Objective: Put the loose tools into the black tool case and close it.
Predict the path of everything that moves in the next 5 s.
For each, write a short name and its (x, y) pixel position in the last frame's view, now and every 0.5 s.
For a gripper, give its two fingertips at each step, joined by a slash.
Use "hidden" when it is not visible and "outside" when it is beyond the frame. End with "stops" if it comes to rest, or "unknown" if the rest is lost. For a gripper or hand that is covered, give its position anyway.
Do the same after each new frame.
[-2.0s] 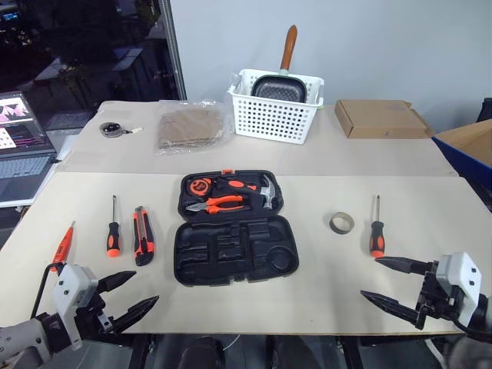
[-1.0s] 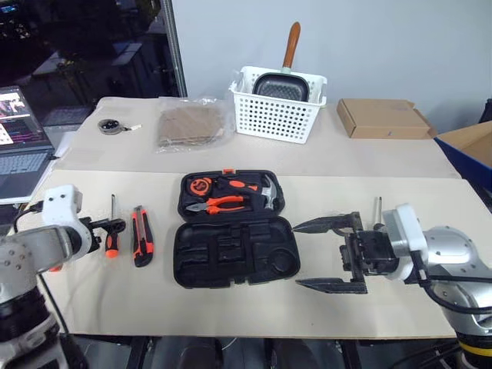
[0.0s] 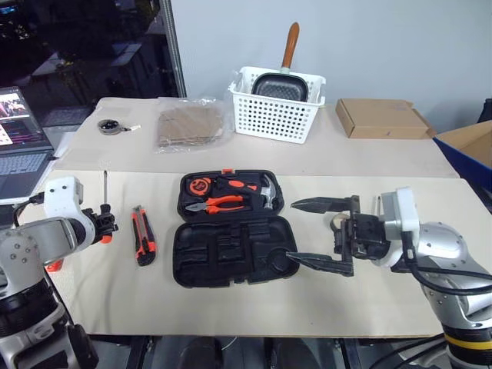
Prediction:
black and orange flat screwdriver: (105, 213) (149, 219) (192, 225) (219, 228) stops
black and orange screwdriver: (378, 232) (380, 233) (382, 234) (384, 235) (384, 235) (384, 235) (381, 234) (383, 234) (386, 234) (386, 223) (324, 198)
red voltage tester pen: (61, 248) (64, 247) (66, 245) (68, 243) hidden (70, 246) (71, 249) hidden hidden hidden (62, 250)
left gripper: (100, 218)/(112, 218) (143, 221)/(150, 224) (186, 224)/(189, 230) (212, 224)/(212, 232) (212, 217)/(213, 227) (220, 213)/(224, 225) (219, 222)/(221, 230) (236, 213)/(240, 234) (253, 205)/(260, 237) (256, 200)/(266, 238) (223, 194)/(241, 225)
right gripper: (291, 205)/(285, 254) (316, 215)/(309, 261) (342, 225)/(333, 267) (358, 230)/(347, 270) (356, 229)/(345, 269) (351, 226)/(337, 263) (354, 225)/(339, 260) (369, 227)/(355, 249) (383, 229)/(371, 238) (390, 225)/(378, 227) (330, 198)/(323, 207)

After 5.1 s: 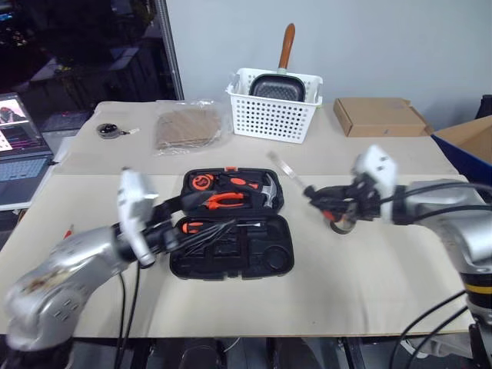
black and orange flat screwdriver: (217, 227) (219, 226) (214, 227) (209, 229) stops
black and orange screwdriver: (309, 192) (273, 228) (251, 230) (243, 235) stops
red voltage tester pen: (62, 250) (65, 248) (58, 253) (52, 257) (49, 258) (49, 258) (49, 258) (49, 257) (50, 256) hidden (49, 257)
red and black utility knife: (143, 239) (148, 237) (141, 240) (135, 243) stops
roll of black tape: (343, 223) (346, 224) (342, 224) hidden hidden hidden (333, 223) (333, 224) (334, 224) (337, 224) (338, 225)
black plastic tool case: (231, 224) (234, 224) (228, 225) (224, 226) stops
left gripper: (215, 192)/(235, 221) (143, 261)/(156, 301) (131, 264)/(146, 303) (127, 265)/(142, 302) (128, 266)/(144, 303) (128, 269)/(145, 305) (128, 269)/(145, 305) (127, 266)/(146, 300) (120, 258)/(143, 283) (84, 246)/(112, 247) (34, 259)/(54, 254)
right gripper: (315, 192)/(310, 202) (277, 223)/(275, 233) (259, 225)/(258, 235) (250, 231)/(249, 241) (244, 230)/(243, 239) (235, 229)/(235, 234) (236, 228)/(236, 233) (235, 228)/(235, 233) (240, 221)/(240, 231) (260, 201)/(259, 235) (256, 193)/(262, 242)

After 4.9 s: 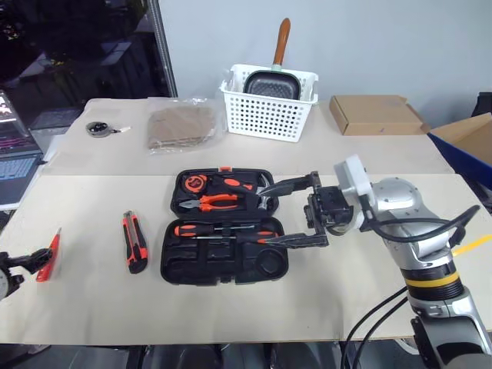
red voltage tester pen: (49, 258) (49, 255) (74, 241) (106, 221) (188, 227) (201, 236) (213, 242) (210, 243) stops
red and black utility knife: (135, 242) (135, 242) (138, 241) (141, 238) (137, 241) (141, 239) (145, 238) (143, 238) (144, 238) stops
roll of black tape: (337, 224) (341, 226) (344, 227) (348, 228) (341, 224) (344, 226) stops
left gripper: (31, 259)/(52, 253) (46, 260)/(63, 257) (75, 240)/(88, 241) (103, 221)/(111, 224) (187, 224)/(187, 233) (196, 234)/(197, 241) (208, 241)/(208, 248) (205, 242)/(206, 249) (208, 242)/(208, 249) (216, 240)/(214, 244) (213, 241)/(211, 246)
right gripper: (258, 193)/(264, 241) (248, 194)/(256, 244) (255, 200)/(261, 246) (264, 207)/(268, 251) (325, 219)/(325, 259) (327, 221)/(328, 262) (327, 223)/(328, 264) (327, 225)/(329, 267) (327, 224)/(328, 266) (328, 223)/(328, 264) (330, 222)/(330, 264)

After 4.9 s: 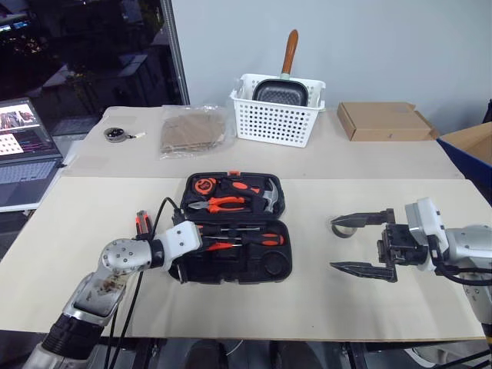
left gripper: (214, 241)/(213, 246) (206, 240)/(206, 244) (214, 234)/(212, 239) (221, 246)/(219, 249) (221, 240)/(219, 244) (223, 218)/(244, 253) (222, 219)/(238, 258) (118, 213)/(152, 217) (137, 241)/(161, 238) (146, 215)/(173, 221) (145, 199)/(175, 207)
right gripper: (331, 222)/(330, 264) (330, 222)/(329, 263) (329, 220)/(328, 261) (328, 223)/(327, 264) (332, 213)/(323, 248) (349, 223)/(338, 240) (339, 220)/(331, 234) (321, 215)/(315, 233) (297, 213)/(298, 238) (306, 224)/(306, 250) (314, 232)/(312, 258)

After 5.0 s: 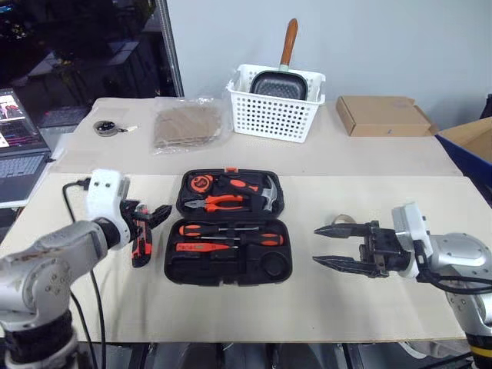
red and black utility knife: (142, 237) (143, 224) (140, 189) (196, 227) (213, 254) (217, 263) (215, 268) stops
left gripper: (140, 202)/(171, 207) (134, 233)/(156, 231) (131, 204)/(150, 202) (181, 230)/(188, 240) (195, 250)/(196, 264) (199, 259)/(199, 274) (198, 264)/(199, 281) (218, 265)/(224, 270) (229, 267)/(230, 272) (227, 261)/(227, 265) (216, 255)/(217, 259)
right gripper: (314, 231)/(312, 258) (312, 218)/(311, 244) (311, 216)/(310, 242) (343, 235)/(340, 259) (361, 236)/(360, 260) (362, 232)/(361, 257) (359, 230)/(358, 255) (352, 223)/(348, 248) (355, 229)/(352, 255) (357, 234)/(355, 258) (356, 234)/(355, 258)

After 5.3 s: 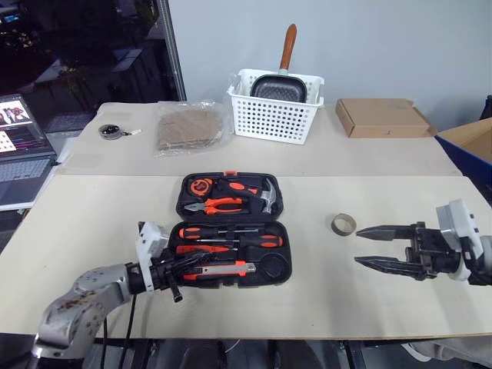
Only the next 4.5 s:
roll of black tape: (344, 224) (345, 226) (346, 226) (346, 226) (344, 225) (342, 224) (341, 225) (314, 242) (279, 263) (272, 269)
left gripper: (211, 252)/(211, 256) (207, 257)/(206, 261) (206, 245)/(206, 248) (198, 223)/(205, 237) (195, 213)/(211, 256) (198, 212)/(215, 253) (200, 214)/(217, 254) (181, 227)/(194, 272) (158, 242)/(164, 293) (147, 213)/(166, 246)
right gripper: (356, 234)/(354, 258) (350, 229)/(348, 255) (344, 223)/(340, 247) (342, 215)/(335, 232) (342, 216)/(337, 224) (344, 223)/(336, 238) (340, 224)/(337, 234) (315, 243)/(313, 252) (284, 267)/(282, 277) (254, 233)/(254, 252)

